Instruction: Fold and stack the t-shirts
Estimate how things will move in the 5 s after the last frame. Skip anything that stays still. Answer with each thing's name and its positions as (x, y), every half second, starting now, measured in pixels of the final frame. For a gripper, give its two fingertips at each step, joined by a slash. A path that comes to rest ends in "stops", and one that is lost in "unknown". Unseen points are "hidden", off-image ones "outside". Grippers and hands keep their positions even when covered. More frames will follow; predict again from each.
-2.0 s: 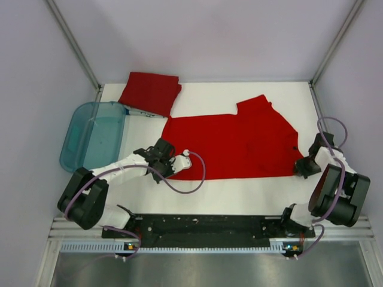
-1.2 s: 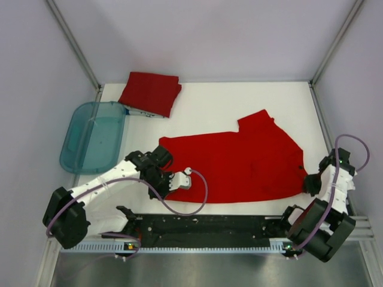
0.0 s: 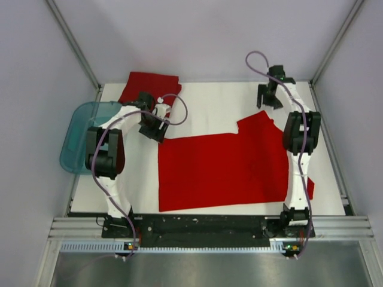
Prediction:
red t-shirt: (235, 167) (235, 168) (235, 169) (231, 174) (234, 179) stops
robot's left gripper: (152, 138)/(162, 143) (159, 137)/(167, 140) (164, 144)/(164, 144) (159, 151)/(159, 151) (162, 171)/(162, 171) (160, 174)/(162, 179) (162, 172)/(163, 176) stops
robot's right gripper: (259, 108)/(273, 108) (258, 113)/(264, 113) (263, 120)/(263, 120) (286, 140)/(287, 140) (290, 161)/(290, 161) (296, 163)/(305, 170) (279, 146)/(284, 148) (256, 164)/(256, 164) (251, 179)/(251, 179) (254, 157)/(254, 157) (258, 176)/(259, 176)

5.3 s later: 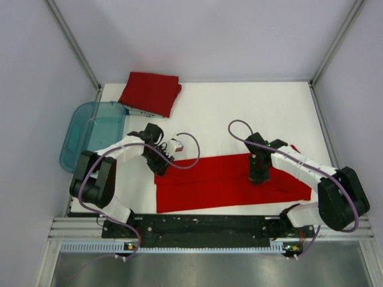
red t-shirt: (235, 181) (233, 182) (233, 181) (233, 178) (235, 160) (232, 156) (231, 145) stops
robot's left gripper: (161, 172)/(164, 176) (161, 172)/(164, 176) (161, 169)/(164, 174) (160, 168)/(163, 173) (165, 167)/(168, 172) (171, 169)/(173, 175) (179, 189)/(179, 198) (197, 173)/(193, 191) (200, 183)/(194, 196) (194, 191)/(193, 193) (195, 196)/(195, 196)
robot's right gripper: (253, 184)/(254, 184) (259, 175)/(260, 175) (251, 176)/(251, 176) (281, 154)/(282, 155) (269, 117)/(270, 117) (281, 143)/(281, 143) (252, 108)/(253, 108) (246, 120)/(264, 109) (242, 200)/(241, 181) (243, 205)/(241, 196) (244, 198)/(244, 197)

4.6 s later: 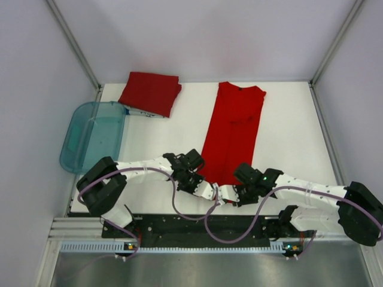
red t-shirt: (232, 142) (230, 142) (232, 132) (232, 127) (233, 126) (234, 125) (234, 125) (234, 125) (229, 134) (227, 138) (227, 139)
robot's left gripper: (193, 192)/(193, 192) (198, 192)/(198, 192) (208, 145)/(208, 145) (209, 130)/(209, 130) (209, 128)/(209, 129) (204, 109)/(208, 116) (212, 155)/(210, 167) (209, 158)/(209, 158) (207, 171)/(207, 171) (205, 176)/(205, 176) (204, 176)/(204, 176)
robot's right gripper: (243, 202)/(242, 198) (244, 192)/(243, 192) (249, 155)/(250, 154) (249, 141)/(249, 140) (252, 140)/(253, 138) (265, 114)/(273, 112) (254, 149)/(263, 150) (254, 147)/(263, 139) (247, 187)/(244, 173) (248, 191)/(244, 177) (247, 181)/(246, 180)

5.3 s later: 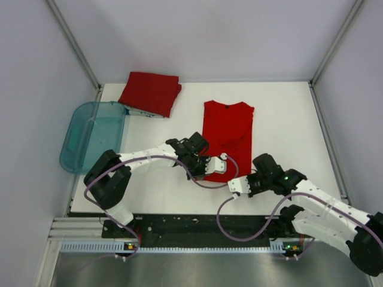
red t-shirt: (226, 142) (226, 159) (224, 167) (229, 161) (227, 158) (228, 158) (229, 157) (226, 153) stops
robot's left gripper: (202, 180)/(202, 180) (192, 181)/(192, 181) (197, 154)/(197, 154) (210, 133)/(210, 133) (210, 128)/(210, 131) (192, 115)/(197, 122) (199, 128)/(209, 133) (202, 135)/(212, 137) (197, 134)/(207, 134) (198, 126)/(213, 129) (198, 131)/(207, 133)
robot's right gripper: (248, 183)/(248, 182) (249, 183)/(248, 183) (254, 162)/(254, 161) (261, 146)/(261, 145) (259, 141)/(259, 141) (263, 122)/(272, 121) (254, 151)/(264, 154) (248, 145)/(249, 145) stops

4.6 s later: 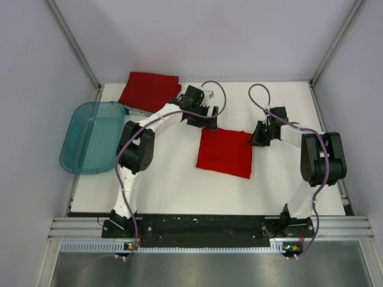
red t-shirt: (225, 151) (225, 152) (226, 152) (205, 131) (183, 109) (170, 97) (163, 92) (157, 90) (151, 90) stops
robot's left gripper: (201, 126)/(216, 129) (199, 131)/(207, 134) (208, 138)/(212, 138) (203, 131)/(203, 131) (175, 91)/(175, 91) (155, 74)/(155, 74) (146, 68)/(146, 68) (136, 64)/(136, 64) (127, 58)/(141, 69) (157, 75)/(167, 84) (169, 101)/(175, 108)
robot's right gripper: (248, 144)/(249, 144) (248, 143)/(250, 144) (247, 142)/(251, 144) (249, 131)/(268, 134) (256, 132)/(276, 133) (257, 133)/(278, 133) (258, 133)/(278, 133) (258, 133)/(278, 133) (259, 133)/(279, 133) (258, 133)/(278, 133) (256, 135)/(276, 135)

